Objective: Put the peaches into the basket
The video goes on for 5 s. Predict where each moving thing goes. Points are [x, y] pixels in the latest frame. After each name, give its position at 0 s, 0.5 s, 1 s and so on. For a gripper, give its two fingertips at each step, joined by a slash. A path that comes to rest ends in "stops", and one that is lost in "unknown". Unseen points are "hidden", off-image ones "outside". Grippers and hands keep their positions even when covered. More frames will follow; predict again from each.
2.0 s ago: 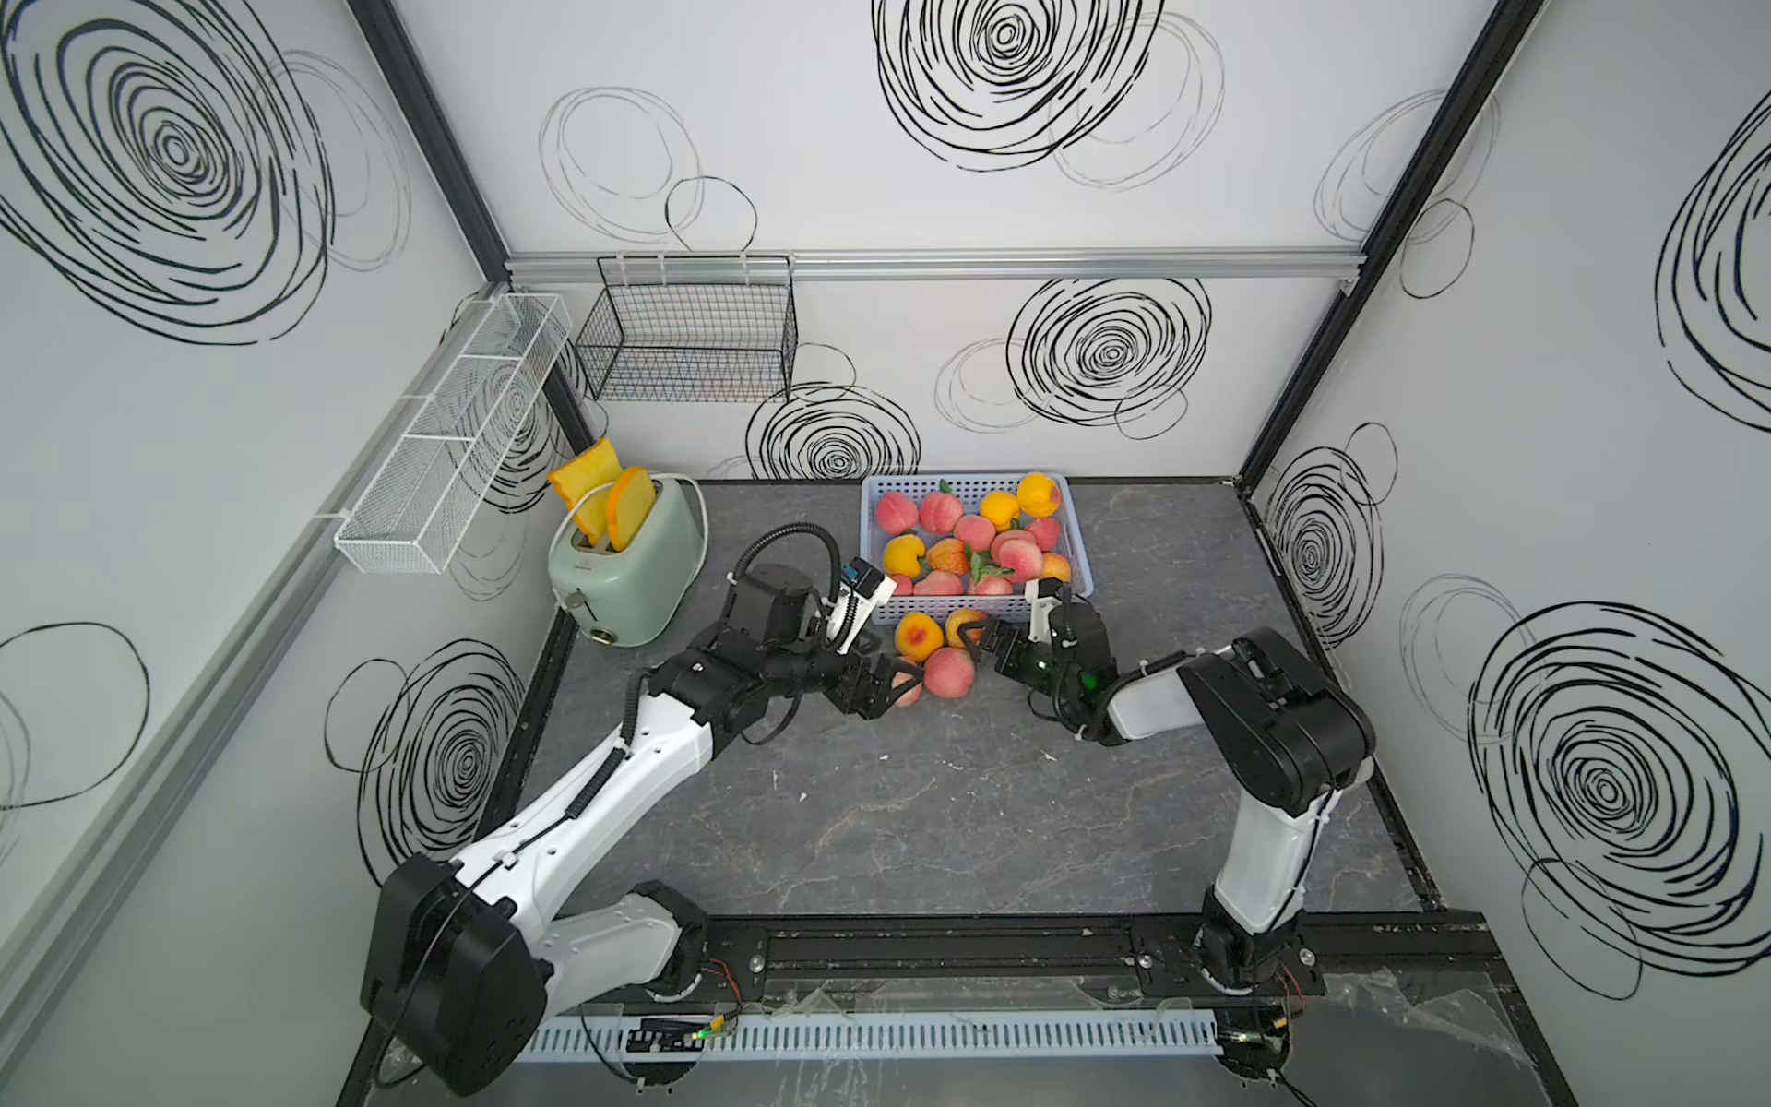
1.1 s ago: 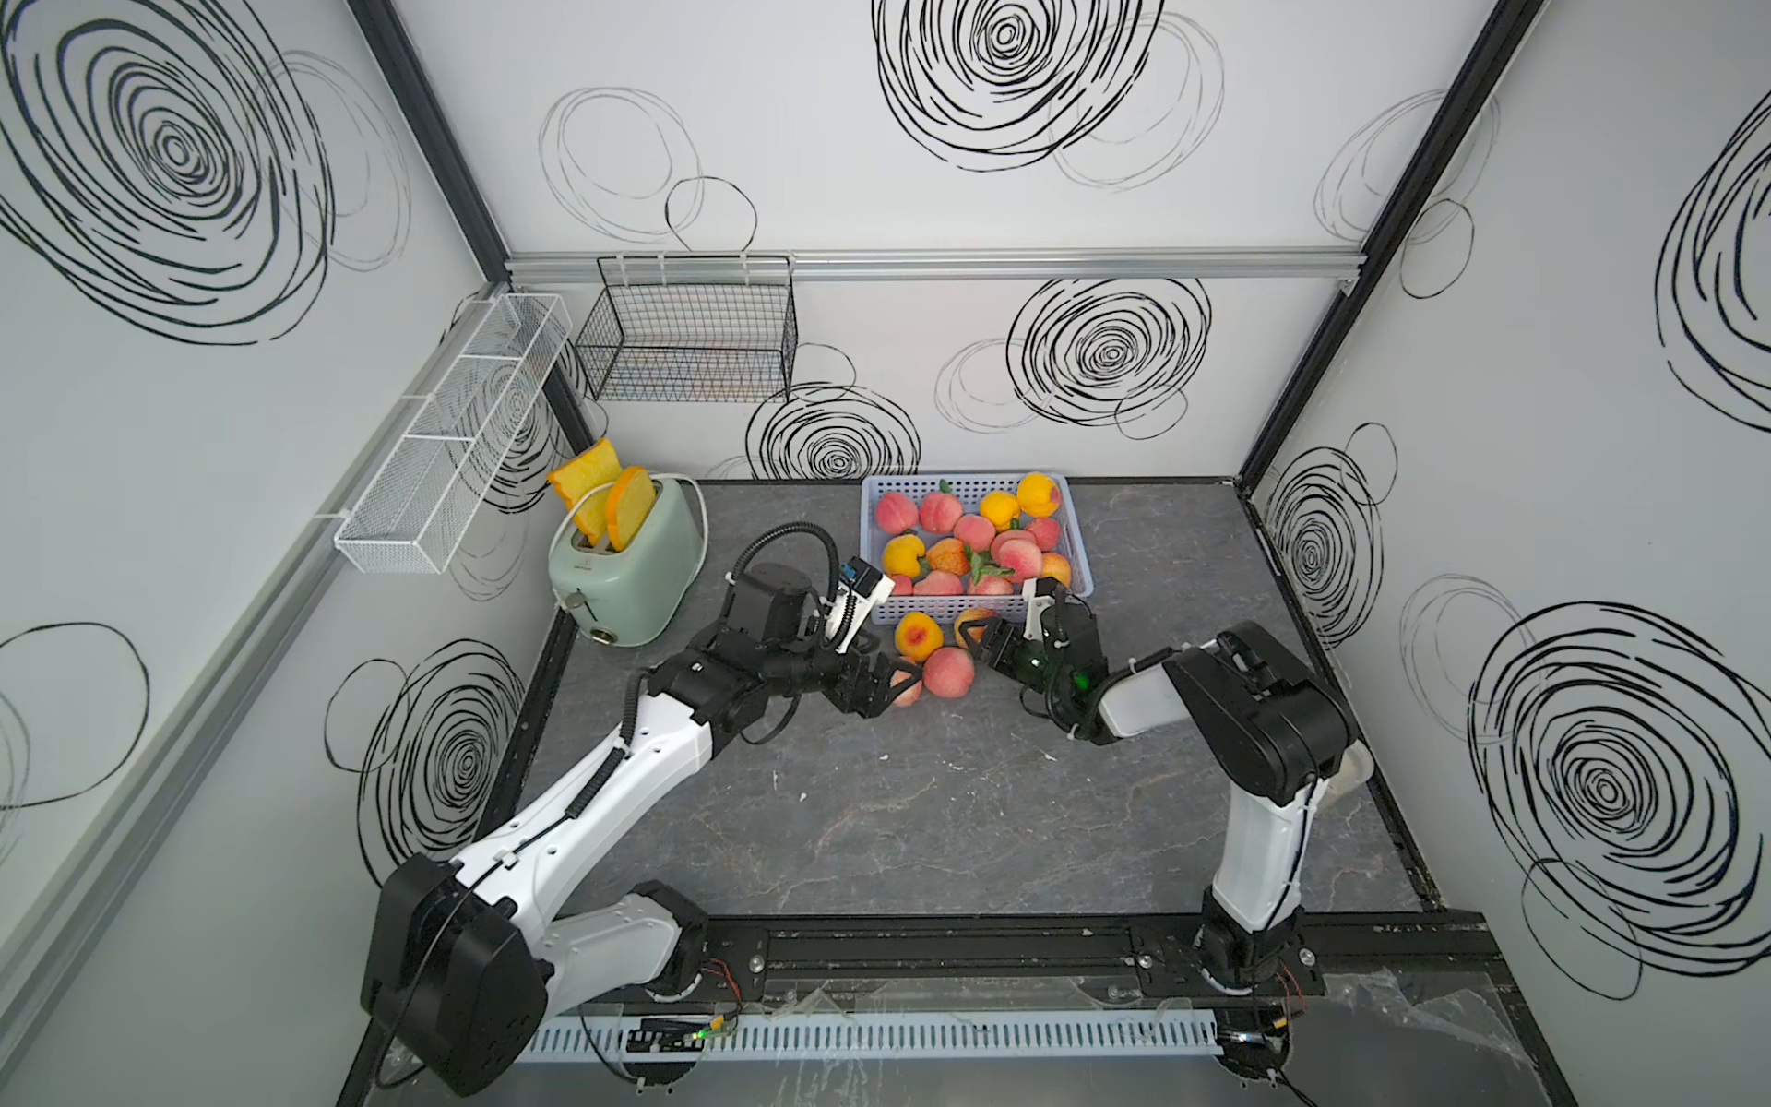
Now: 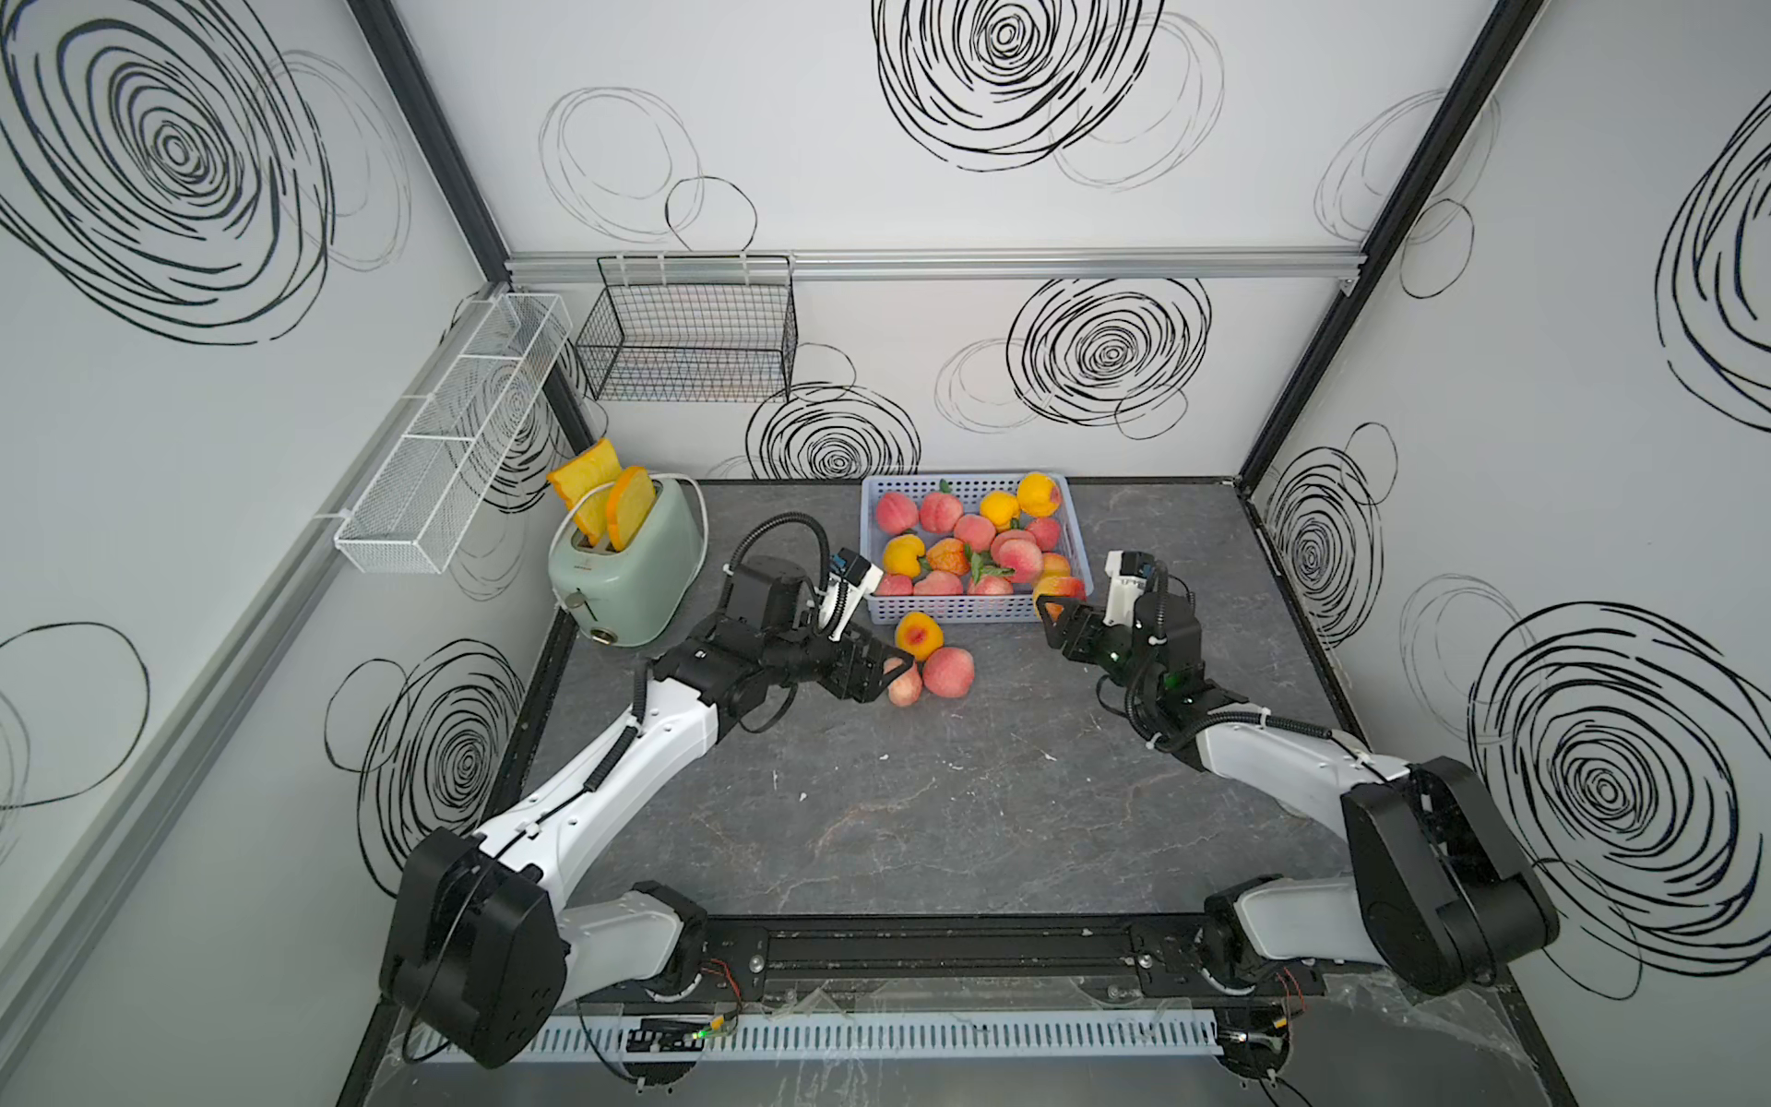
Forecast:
yellow-red peach: [1057, 595] [1052, 565] [1046, 535] [1039, 517] [1029, 514] stops
right gripper: [1038, 606]/[1076, 595] [1032, 574]/[1069, 562] [1027, 542]/[1062, 529] [1022, 521]/[1055, 507] [1016, 517]/[1051, 503] [1010, 512]/[1046, 498] [1010, 615]/[1052, 593] [1005, 707]/[1051, 676] [985, 732]/[1029, 692] stops

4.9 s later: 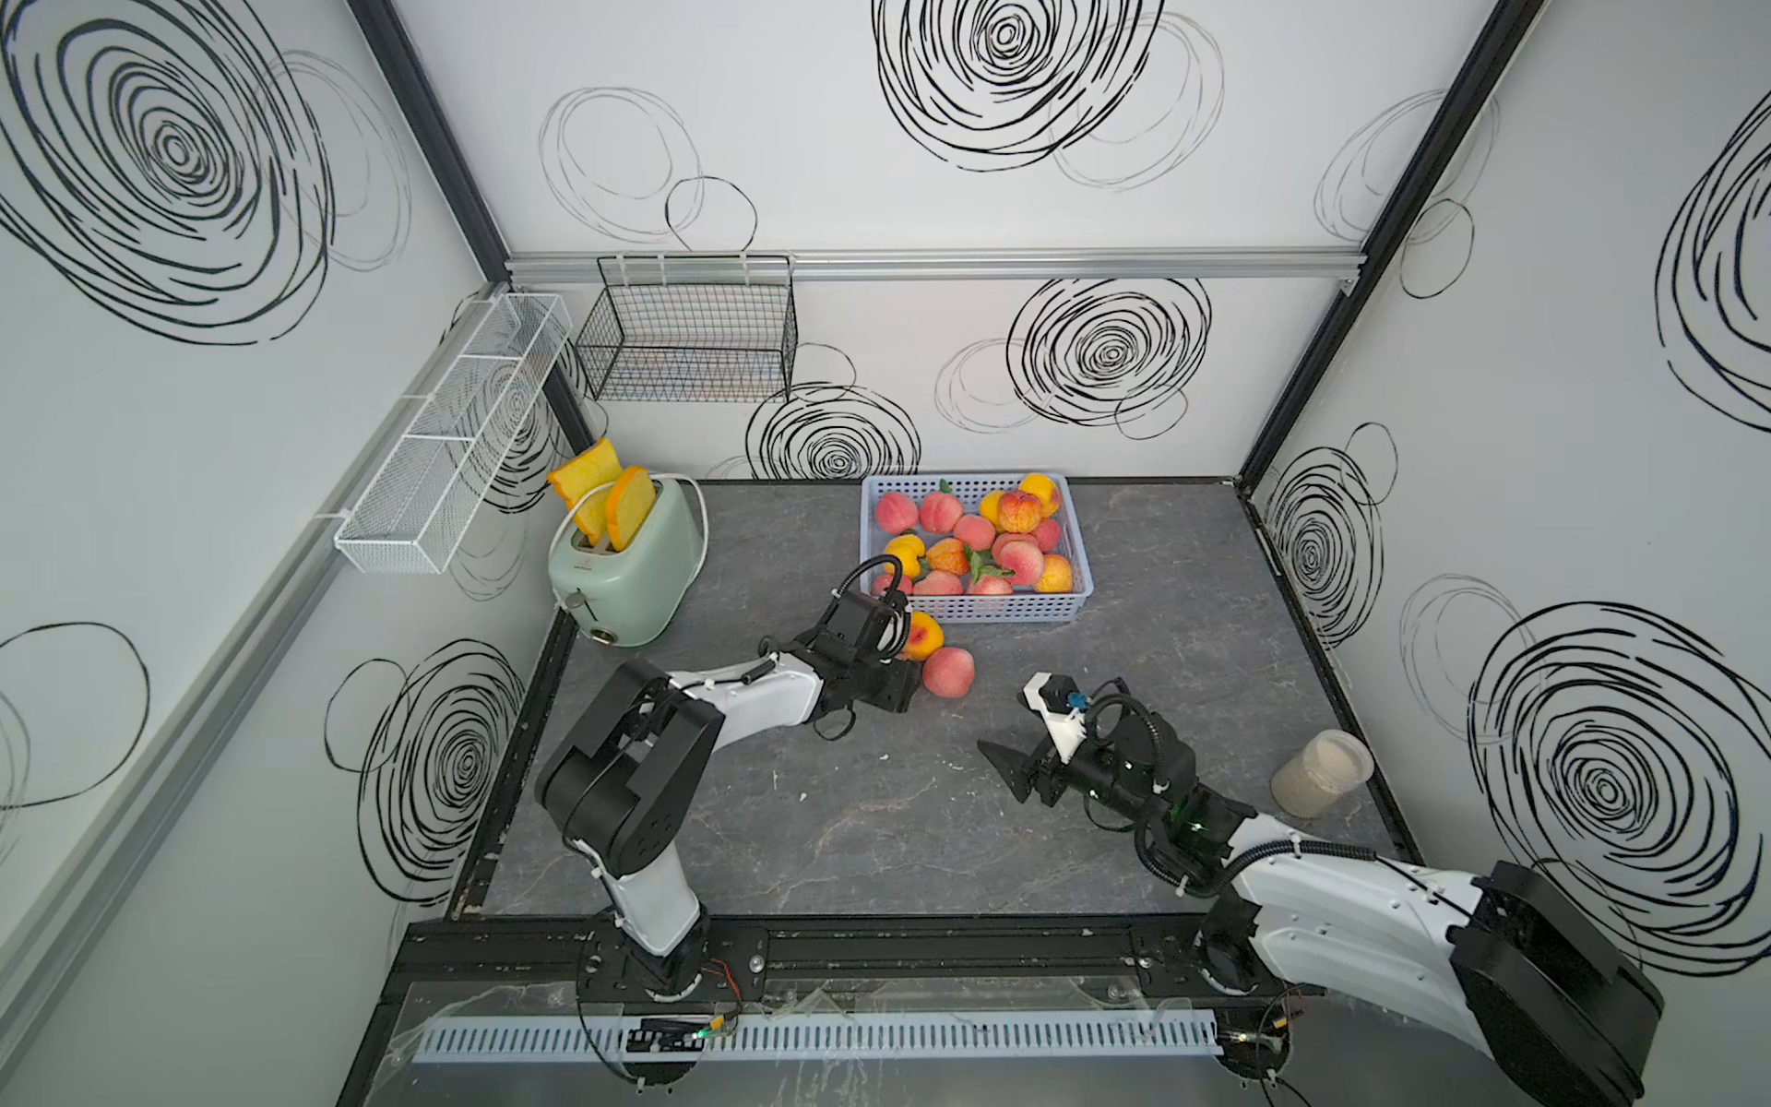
small pale pink peach: hidden hidden [895, 637] [913, 545] [910, 520] hidden hidden hidden hidden hidden [919, 523]
left gripper: [894, 664]/[919, 678] [888, 664]/[913, 678] [883, 627]/[914, 643] [896, 537]/[929, 553] [895, 514]/[928, 528] [900, 512]/[932, 525] [906, 510]/[936, 522] [906, 509]/[938, 521] [903, 509]/[938, 523] [898, 531]/[935, 545] [891, 567]/[929, 583]

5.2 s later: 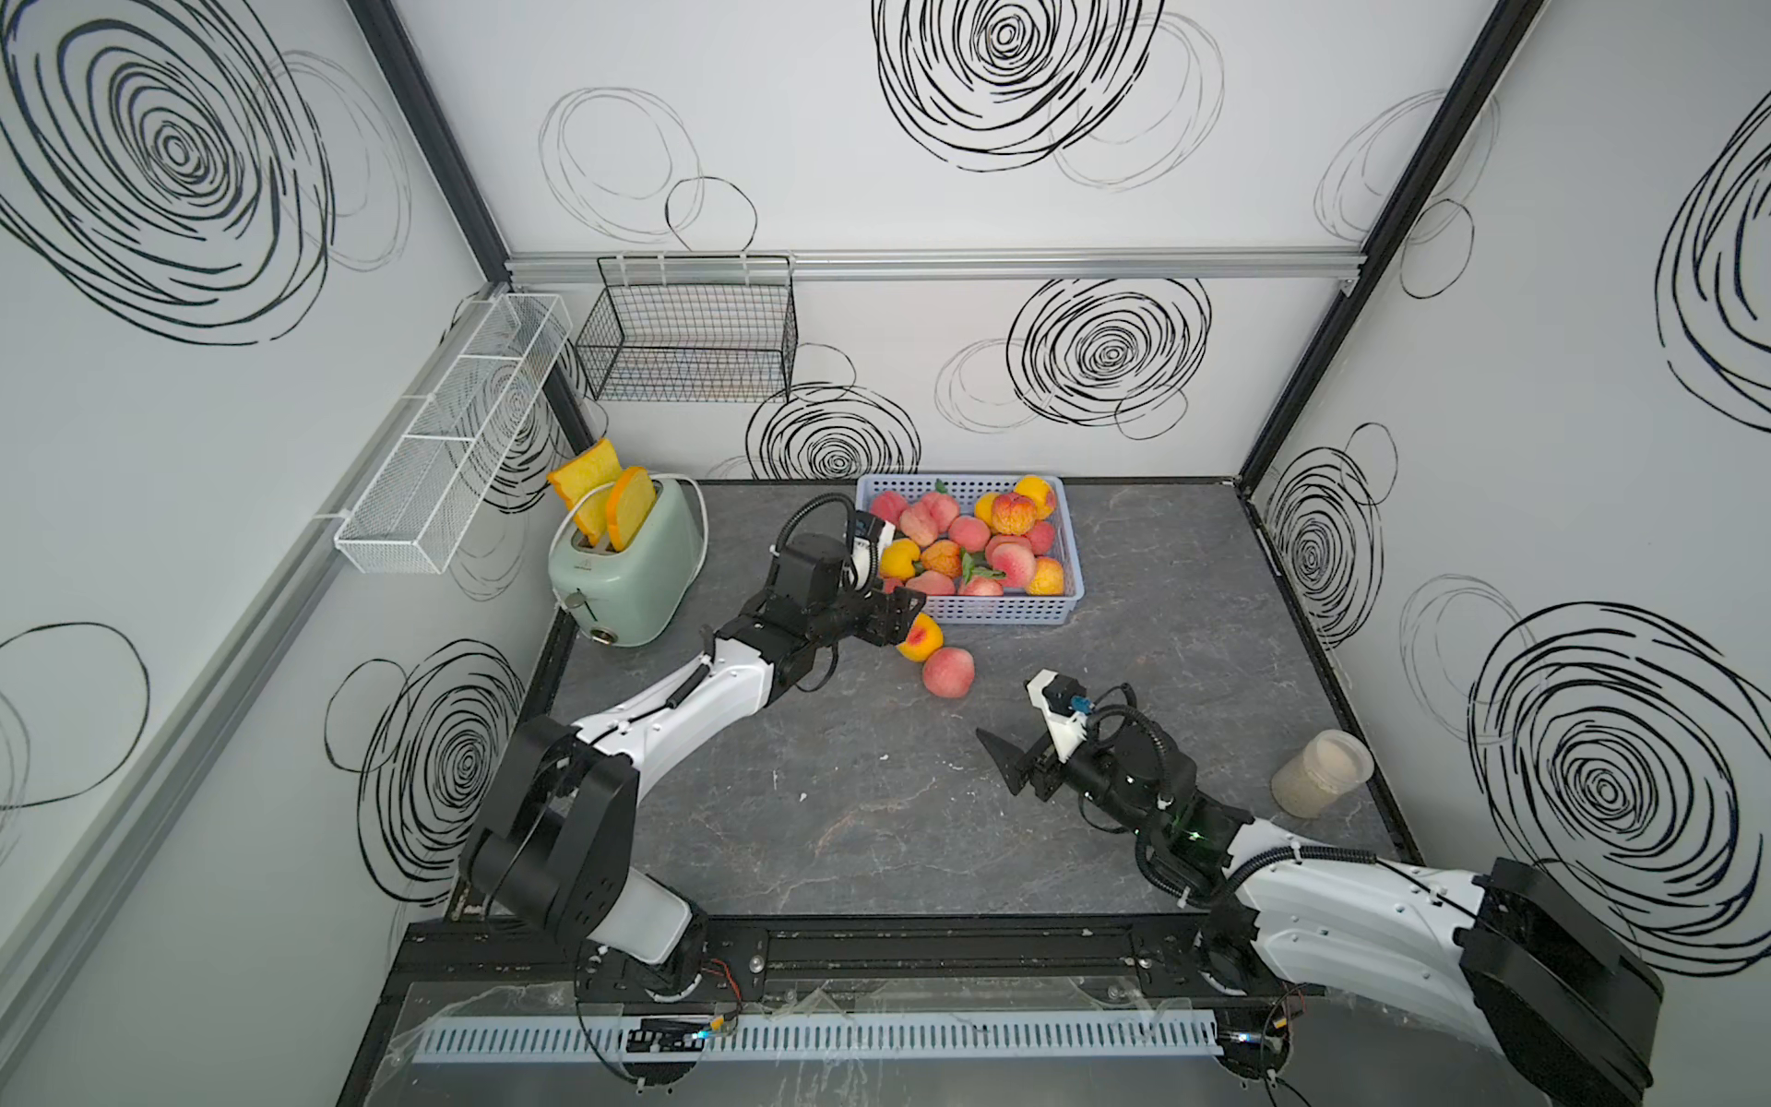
large pink peach: [949, 673] [949, 673] [949, 673] [949, 673] [949, 673] [949, 673] [959, 671] [974, 661] [992, 623] [998, 569] [986, 537]
left gripper: [888, 581]/[927, 598] [874, 623]/[907, 646] [866, 643]/[894, 669] stops
right gripper: [974, 731]/[1021, 686] [975, 722]/[1024, 684] [974, 705]/[1021, 677] [967, 696]/[1005, 673] [956, 694]/[988, 668] [936, 681]/[964, 655] [939, 673]/[968, 653] [950, 662]/[984, 646] [966, 624]/[1006, 613] [971, 569]/[1012, 559] [961, 536]/[999, 524]

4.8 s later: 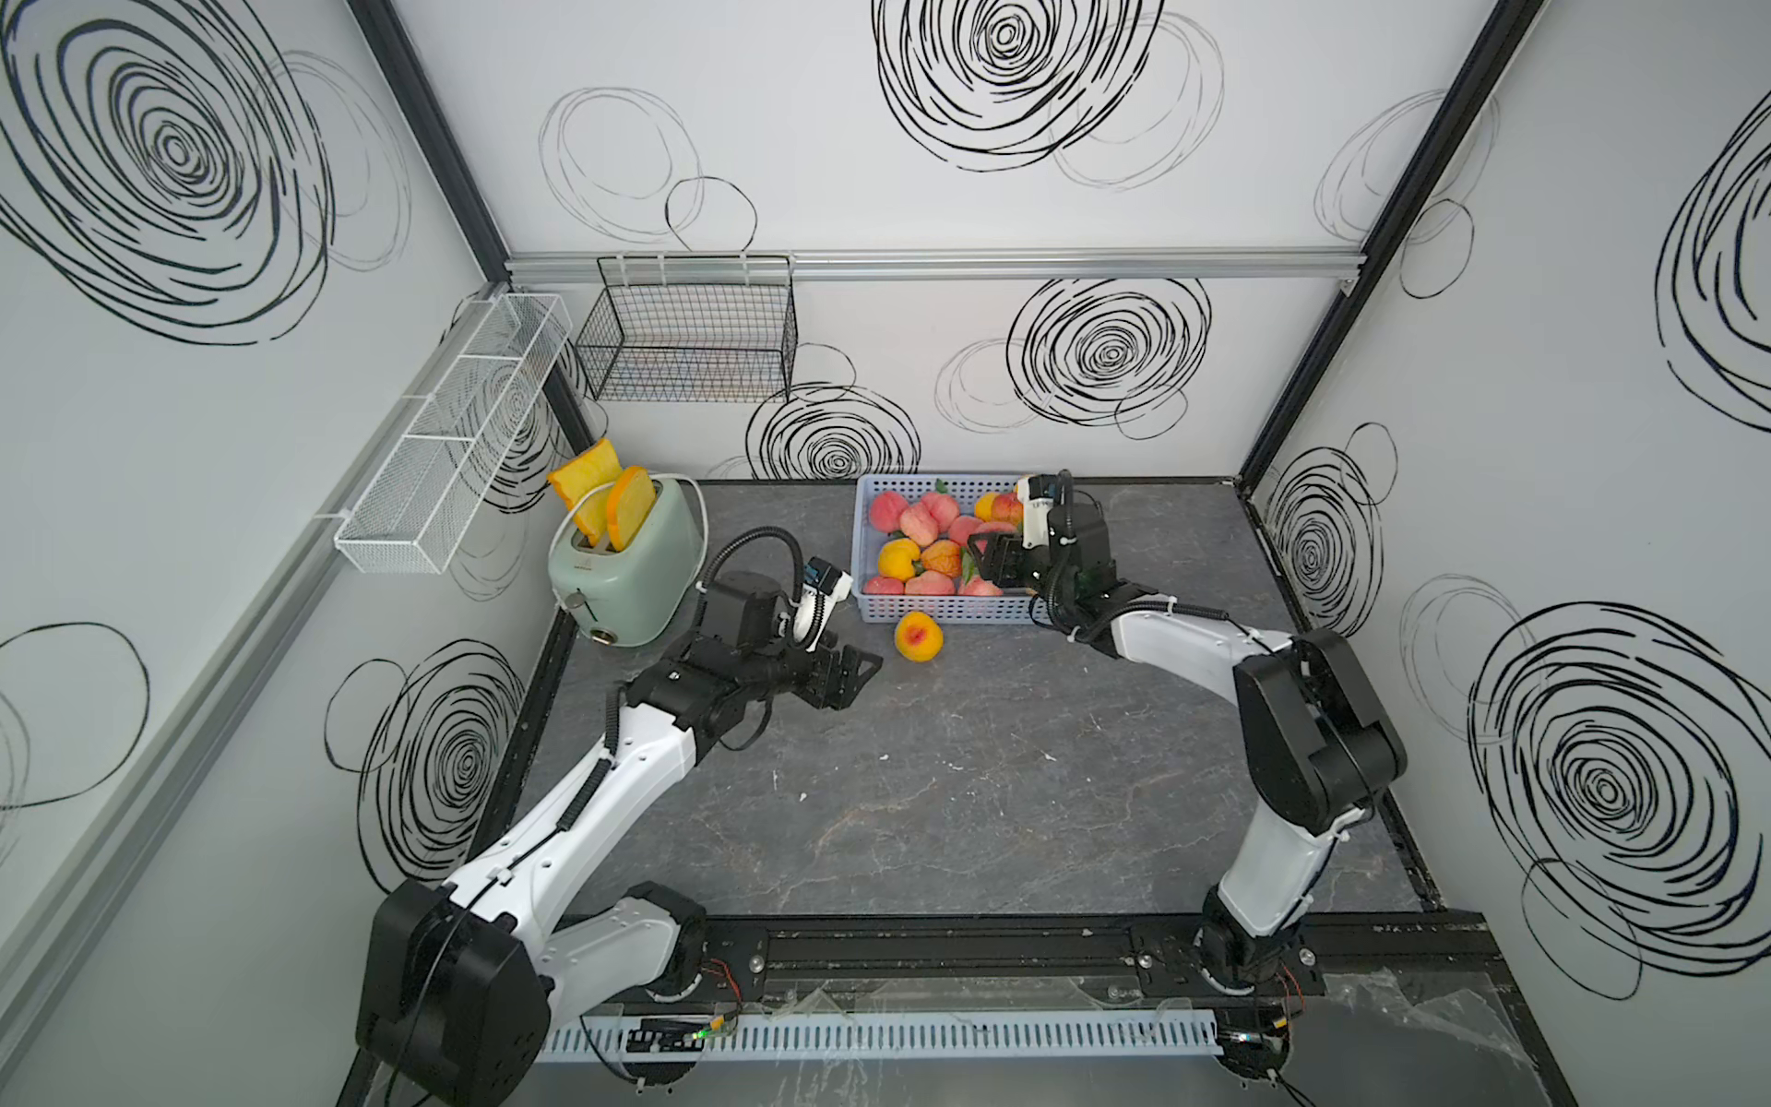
left gripper: [855, 637]/[883, 661] [855, 637]/[883, 661] [855, 637]/[883, 661] [855, 636]/[883, 661] [854, 633]/[882, 657] [853, 628]/[887, 649] [894, 644]/[933, 661] [896, 638]/[937, 655] [901, 628]/[944, 643] stops
right gripper: [969, 545]/[1007, 534] [955, 529]/[993, 518] [949, 523]/[989, 513] [963, 528]/[1006, 515] [1010, 559]/[1058, 547] [1025, 654]/[1074, 639] [993, 716]/[1040, 688] stops

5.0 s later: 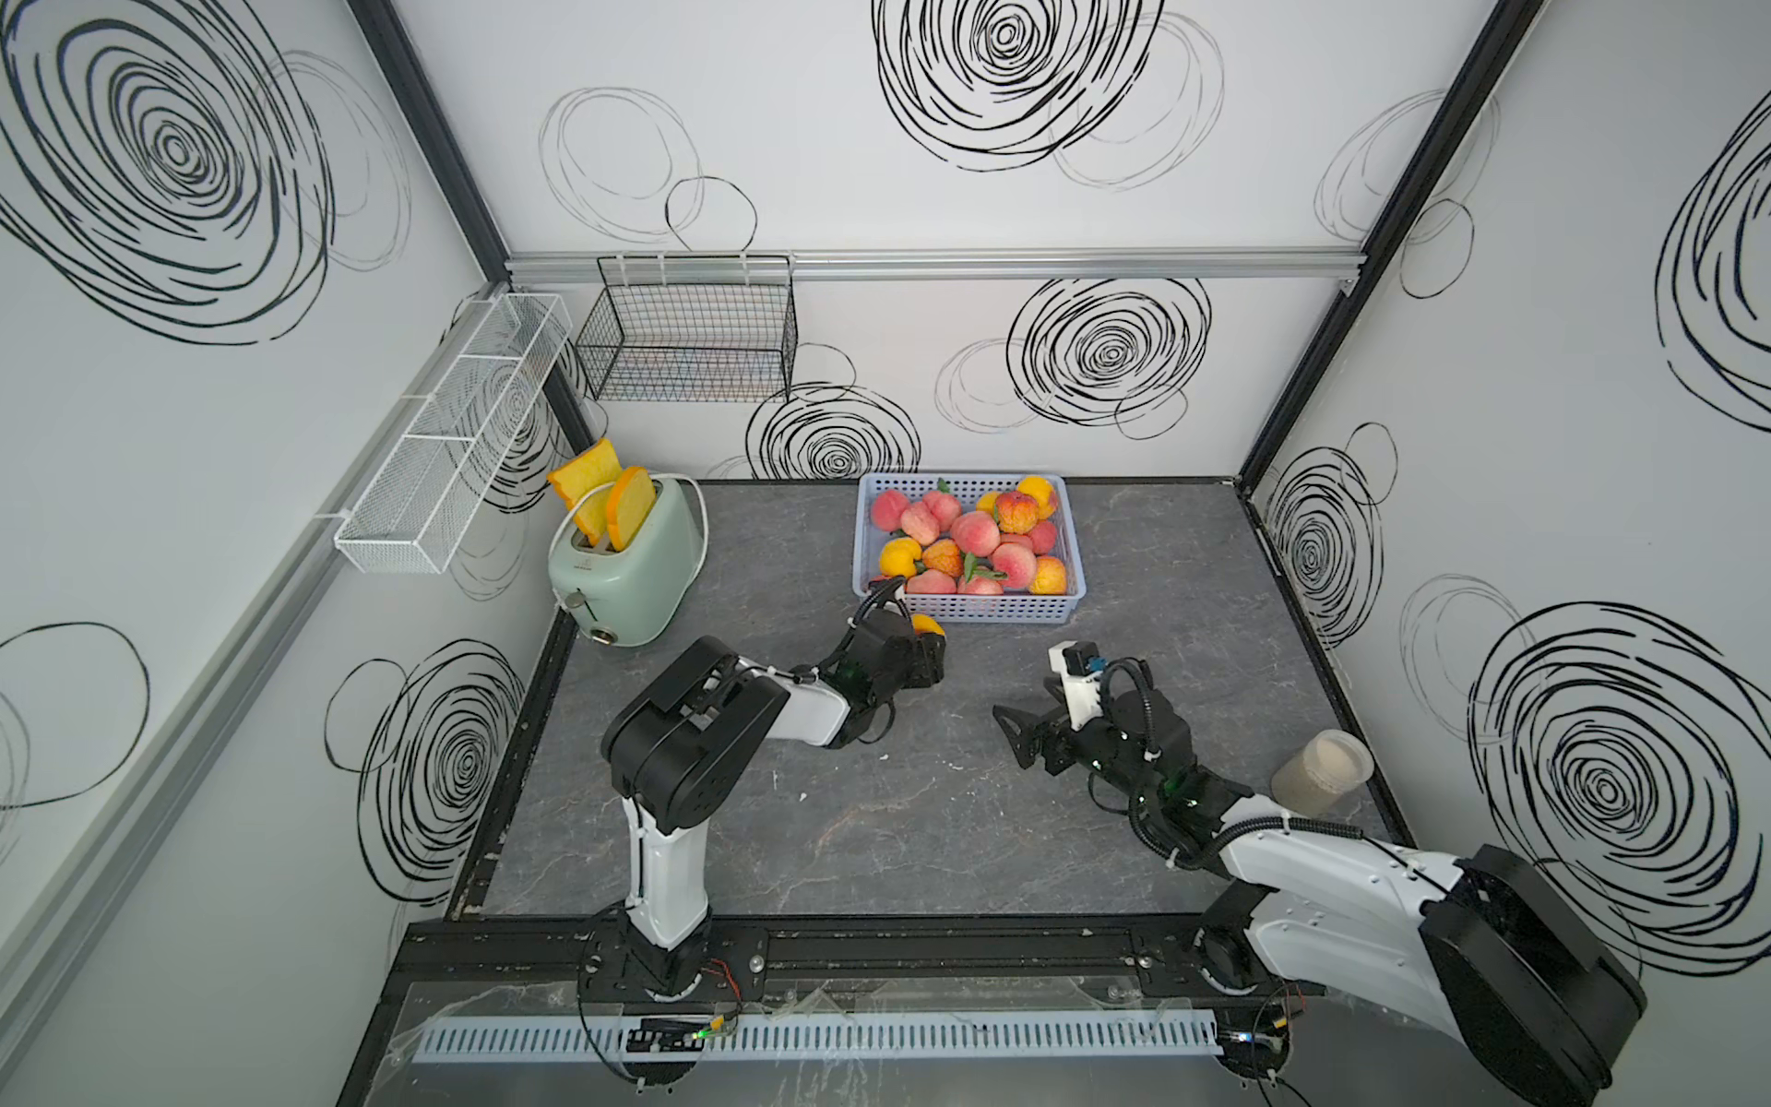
yellow-orange peach: [921, 637] [930, 642] [927, 589] [918, 547] stops
left gripper: [905, 625]/[944, 642] [910, 634]/[955, 650] [905, 587]/[952, 598] [895, 546]/[941, 554] [896, 544]/[941, 552] [900, 544]/[946, 553] [902, 543]/[952, 553] [900, 528]/[948, 537] [890, 519]/[937, 526] [879, 512]/[924, 518] [852, 537]/[899, 542]
right gripper: [991, 708]/[1040, 681] [993, 706]/[1043, 678] [996, 703]/[1046, 678] [1005, 707]/[1058, 680] [1009, 708]/[1063, 681] [1006, 700]/[1062, 674] [1005, 692]/[1060, 665] [1005, 696]/[1060, 668] [1003, 699]/[1056, 672] [1007, 695]/[1063, 672] [1057, 659]/[1112, 649]

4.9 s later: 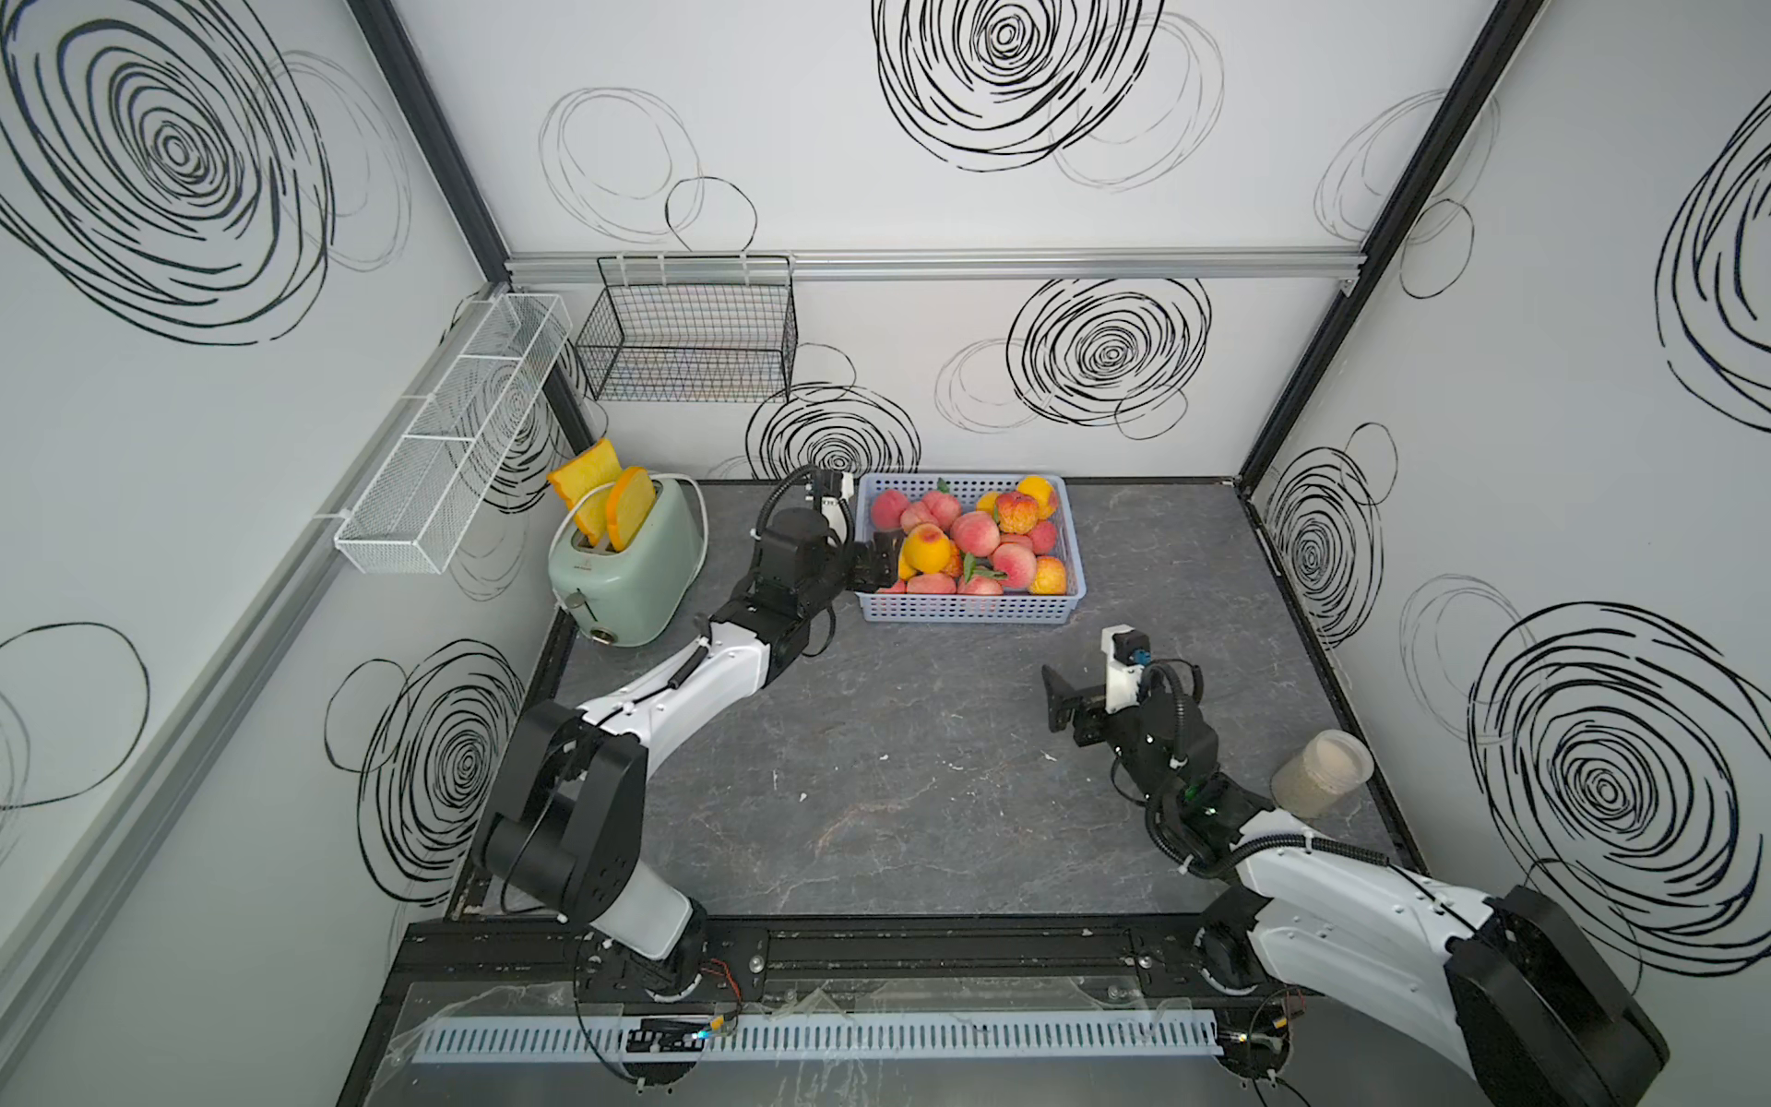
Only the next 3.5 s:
left gripper: [855, 531]/[902, 537] [832, 573]/[879, 578] [822, 578]/[867, 584] [781, 612]/[828, 618] [714, 623]/[761, 628] stops
right gripper: [1043, 664]/[1099, 653] [1147, 623]/[1197, 622] [1144, 620]/[1193, 623] [1135, 625]/[1184, 625] [1135, 625]/[1184, 625] [1137, 623]/[1187, 625] [1157, 623]/[1207, 628] [1154, 623]/[1204, 628]

